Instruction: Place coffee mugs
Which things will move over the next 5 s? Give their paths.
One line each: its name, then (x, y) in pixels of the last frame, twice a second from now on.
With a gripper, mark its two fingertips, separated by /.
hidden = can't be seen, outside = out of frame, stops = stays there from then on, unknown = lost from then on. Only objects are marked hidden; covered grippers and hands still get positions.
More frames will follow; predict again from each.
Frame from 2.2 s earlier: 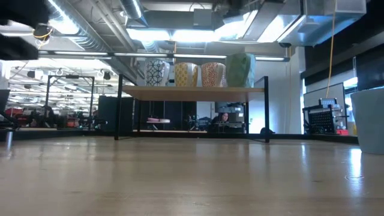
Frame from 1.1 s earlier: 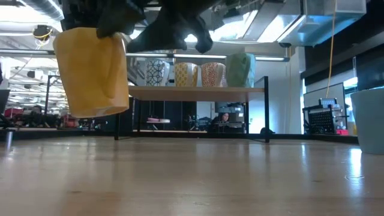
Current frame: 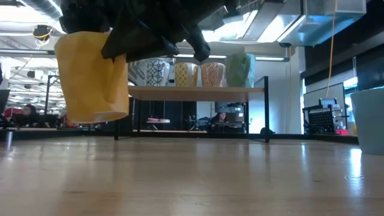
yellow faceted mug: (93, 77) (140, 49) (181, 38) (205, 46) (210, 58) (211, 66) (211, 69) stops
robot's left gripper: (95, 76)/(94, 71) (86, 26)/(84, 17) (100, 4)/outside (106, 5)/outside (108, 1)/outside (108, 1)/outside (108, 1)/outside (108, 0)/outside outside stops
robot's right gripper: (107, 57)/(111, 58) (138, 32)/(141, 34) (186, 25)/(188, 26) (208, 34)/(210, 34) (210, 45)/(212, 46) (209, 56)/(210, 57) (207, 62)/(208, 62) (205, 64)/(210, 65) (198, 58)/(209, 59) (199, 57)/(210, 58) (202, 48)/(212, 50)

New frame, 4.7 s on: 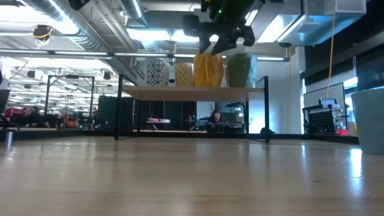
light blue faceted mug: (378, 121) (378, 121) (378, 121) (378, 121) (378, 121) (379, 121) (380, 121) (380, 121) (353, 105) (319, 103) (282, 109)
robot's right gripper: (200, 53)/(211, 55) (205, 37)/(215, 40) (208, 8)/(223, 21) (267, 11)/(281, 27) (353, 16)/(379, 28) (373, 65)/outside (368, 111)/(383, 112) (376, 116)/(381, 116) (353, 105)/(353, 105) (269, 85)/(270, 85) (225, 108)/(226, 109)

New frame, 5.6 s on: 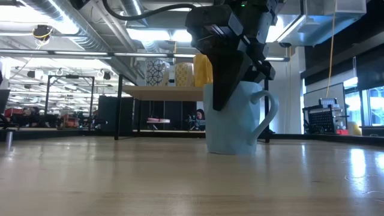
light blue faceted mug: (236, 118) (236, 118) (236, 118) (235, 117) (229, 116) (223, 114) (198, 74) (176, 33) (175, 33) (179, 50) (181, 63)
robot's right gripper: (216, 111)/(224, 114) (212, 73)/(222, 79) (257, 20)/(264, 33) (272, 88)/(276, 97) (261, 117)/(264, 120) (254, 121)/(254, 122) (220, 78)/(222, 80) (192, 26)/(193, 27) (178, 27)/(180, 28) (180, 49)/(182, 49) (183, 62)/(185, 62)

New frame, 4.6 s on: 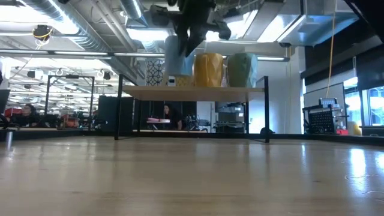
light blue faceted mug: (179, 56) (182, 64) (178, 68) (177, 69) (177, 69) (177, 69) (177, 69) (177, 69) (178, 69) stops
robot's left gripper: outside outside outside outside outside outside outside (142, 45)/(142, 43) (161, 76)/(163, 75) (165, 73)/(166, 73) (146, 31)/(146, 28)
robot's right gripper: (181, 54)/(183, 55) (184, 63)/(185, 63) (178, 70)/(180, 70) (177, 70)/(184, 71) (176, 66)/(185, 68) (176, 53)/(185, 56) (178, 21)/(186, 25) outside/(216, 6) outside outside outside

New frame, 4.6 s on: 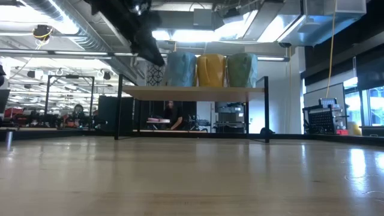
pink faceted mug: hidden hidden hidden hidden hidden hidden hidden (258, 93) (229, 108) (217, 115) (216, 116)
robot's left gripper: (163, 67)/(164, 66) (140, 25)/(140, 21) (117, 11)/(113, 5) outside (111, 3)/outside stops
robot's right gripper: outside outside outside/(319, 4) outside outside outside outside (226, 87)/(226, 87) (199, 107)/(200, 107) (184, 97)/(197, 103) (208, 1)/(225, 19)

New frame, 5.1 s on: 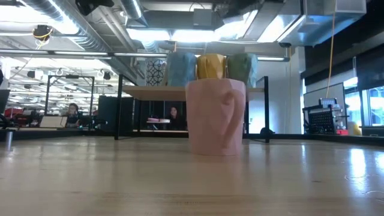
pink faceted mug: (216, 116) (214, 117) (212, 117) (209, 117) (186, 92) (163, 67) (143, 47) (146, 58) (146, 65) stops
robot's left gripper: (113, 5)/outside (114, 4)/outside (114, 4)/outside (114, 3)/outside (114, 2)/outside outside outside stops
robot's right gripper: outside/(232, 13) (222, 87)/(243, 98) (215, 105)/(231, 111) (209, 118)/(217, 120) (201, 115)/(204, 115) (148, 52)/(150, 53) (143, 42)/(145, 43) (147, 54)/(148, 54) (147, 62)/(148, 63) (146, 65)/(148, 65) (146, 66)/(149, 67)

